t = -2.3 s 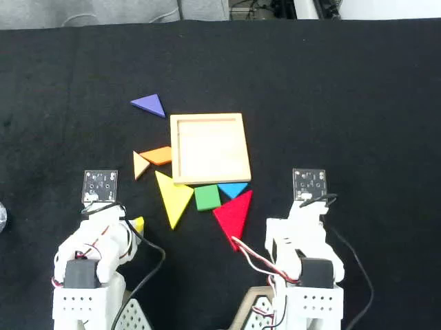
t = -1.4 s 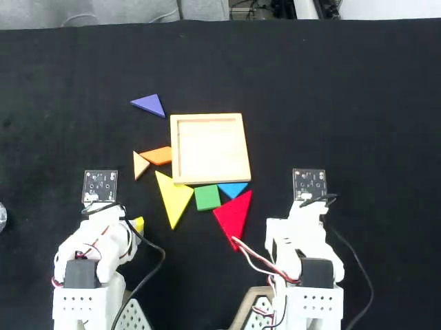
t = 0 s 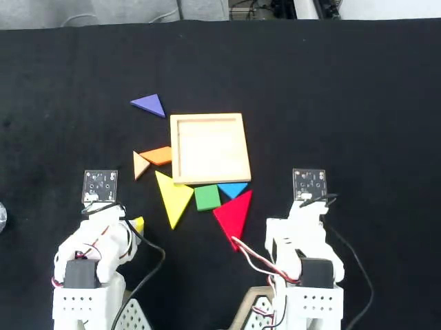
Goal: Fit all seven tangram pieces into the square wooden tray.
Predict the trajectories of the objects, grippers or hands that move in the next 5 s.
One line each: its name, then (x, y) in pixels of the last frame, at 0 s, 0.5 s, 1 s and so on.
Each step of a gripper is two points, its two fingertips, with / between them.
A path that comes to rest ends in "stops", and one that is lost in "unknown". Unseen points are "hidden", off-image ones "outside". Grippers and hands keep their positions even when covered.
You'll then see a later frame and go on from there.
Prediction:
left gripper: (114, 212)/(121, 212) (114, 212)/(121, 212) (115, 210)/(122, 210) (116, 204)/(122, 205) (117, 199)/(123, 200) (113, 195)/(119, 196) (108, 195)/(114, 195) (108, 195)/(114, 195) (108, 195)/(114, 195) (109, 193)/(115, 195) (115, 197)/(121, 199)
right gripper: (294, 205)/(300, 205) (294, 205)/(300, 205) (294, 197)/(299, 197) (293, 178)/(298, 178) (292, 158)/(298, 158) (300, 141)/(306, 141) (297, 139)/(303, 138) (291, 141)/(297, 141) (286, 156)/(291, 155) (285, 161)/(290, 160) (284, 161)/(289, 160)

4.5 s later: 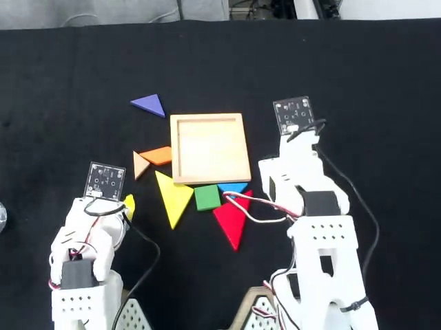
square wooden tray: (210, 148) (210, 148) (210, 148) (210, 148) (210, 148) (210, 148) (213, 149) (228, 153) (226, 161) (223, 170) (227, 168)
large yellow triangle: (174, 197) (174, 197) (174, 197) (174, 197) (174, 197) (174, 197) (174, 197) (174, 197) (170, 200) (167, 204) (166, 204)
large red triangle: (234, 217) (234, 217) (234, 217) (234, 217) (234, 217) (234, 217) (235, 218) (236, 221) (238, 230) (240, 239) (240, 241)
green square: (207, 197) (207, 197) (207, 197) (207, 197) (207, 197) (207, 197) (208, 198) (209, 201) (208, 213) (206, 224) (206, 227)
small blue triangle: (233, 189) (233, 189) (233, 189) (233, 189) (233, 189) (233, 189) (233, 190) (236, 192) (234, 202) (233, 211) (232, 212)
left gripper: (109, 193)/(115, 195) (115, 197)/(121, 199) (120, 185)/(126, 187) (124, 173)/(131, 174) (128, 164)/(135, 165) (125, 168)/(132, 168) (123, 171)/(130, 171) stops
right gripper: (285, 161)/(290, 160) (284, 161)/(289, 160) (271, 156)/(280, 155) (258, 152)/(271, 149) (246, 149)/(262, 145) (242, 149)/(257, 145) (242, 150)/(256, 146) (259, 149)/(271, 148) (257, 156)/(269, 154) (255, 164)/(268, 161) (259, 165)/(271, 163)

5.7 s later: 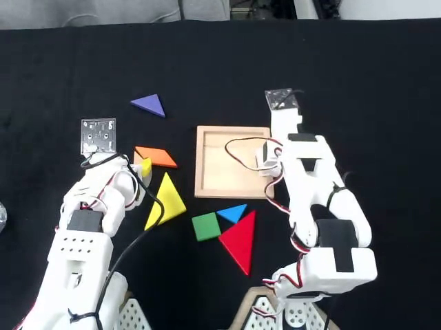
square wooden tray: (234, 162) (229, 168) (232, 168) (232, 168) (233, 170) stops
left gripper: (123, 173)/(130, 173) (123, 173)/(130, 173) (126, 176)/(133, 176) (143, 191)/(152, 194) (145, 191)/(163, 193) (148, 190)/(173, 192) (150, 191)/(183, 193) (156, 201)/(188, 205) (158, 201)/(189, 204) (159, 200)/(187, 202) (159, 201)/(184, 201)
right gripper: (267, 164)/(278, 164) (262, 166)/(273, 163) (264, 165)/(275, 163) (262, 166)/(275, 164) (264, 166)/(276, 165) (265, 166)/(278, 165) (268, 166)/(281, 165) (275, 166)/(290, 165) stops

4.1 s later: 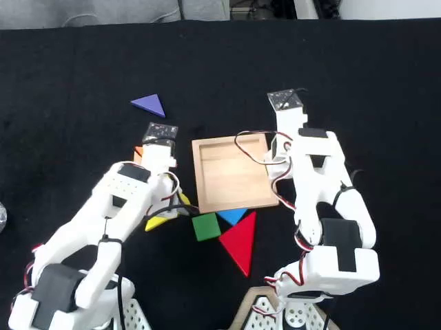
large yellow triangle: (166, 204) (167, 206) (168, 208) (157, 203) (150, 200) (150, 200) (148, 200) (146, 200) (169, 191) (192, 182) (216, 173)
left gripper: (158, 200)/(189, 203) (159, 200)/(186, 202) (159, 201)/(184, 201) (147, 196)/(171, 194) (139, 193)/(163, 189) (139, 194)/(163, 188) (138, 193)/(161, 189) (136, 192)/(160, 190) (160, 184)/(183, 182) (183, 175)/(207, 173) (207, 166)/(230, 164)

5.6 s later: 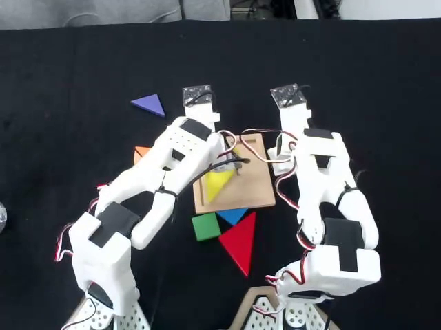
square wooden tray: (231, 173) (231, 173) (224, 175) (217, 176) (217, 176) (217, 176) (216, 177) (212, 179) stops
large yellow triangle: (216, 173) (216, 173) (211, 174) (206, 175) (206, 175) (204, 177) (197, 180) (191, 181) stops
left gripper: (206, 166)/(235, 163) (216, 164)/(252, 164) (205, 165)/(238, 168) (196, 165)/(226, 170) (206, 156)/(234, 161) (213, 161)/(224, 165) (207, 163)/(213, 166) (194, 157)/(201, 159) (169, 153)/(175, 155) (124, 185)/(131, 185) (112, 214)/(119, 215)
right gripper: (278, 164)/(291, 162) (283, 164)/(296, 162) (293, 165)/(306, 164) (295, 164)/(308, 164) (295, 164)/(308, 164) (295, 164)/(308, 164) (295, 164)/(308, 164) (295, 164)/(308, 163) (295, 164)/(308, 163) (295, 166)/(308, 164) (280, 183)/(292, 179)

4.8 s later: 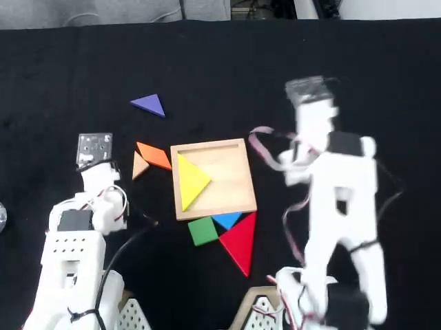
square wooden tray: (212, 179) (212, 179) (212, 179) (212, 179) (213, 178) (215, 176) (216, 175) (216, 175) (215, 177) (212, 173) (215, 156)
large yellow triangle: (191, 181) (191, 181) (191, 181) (191, 181) (192, 181) (193, 179) (194, 178) (194, 178) (193, 180) (192, 177) (193, 154)
large red triangle: (240, 241) (240, 241) (240, 241) (240, 241) (245, 240) (264, 235) (274, 232) stops
left gripper: (111, 210)/(118, 210) (113, 221)/(120, 222) (103, 216)/(110, 216) (96, 213)/(103, 212) stops
right gripper: (295, 168)/(308, 166) (258, 205)/(269, 197) (235, 233)/(235, 218) (229, 249)/(228, 230) (235, 248)/(234, 228) (255, 228)/(258, 212) (264, 192)/(273, 181) (252, 169)/(266, 161) (245, 164)/(259, 159) (243, 158)/(254, 156) (245, 155)/(256, 155)

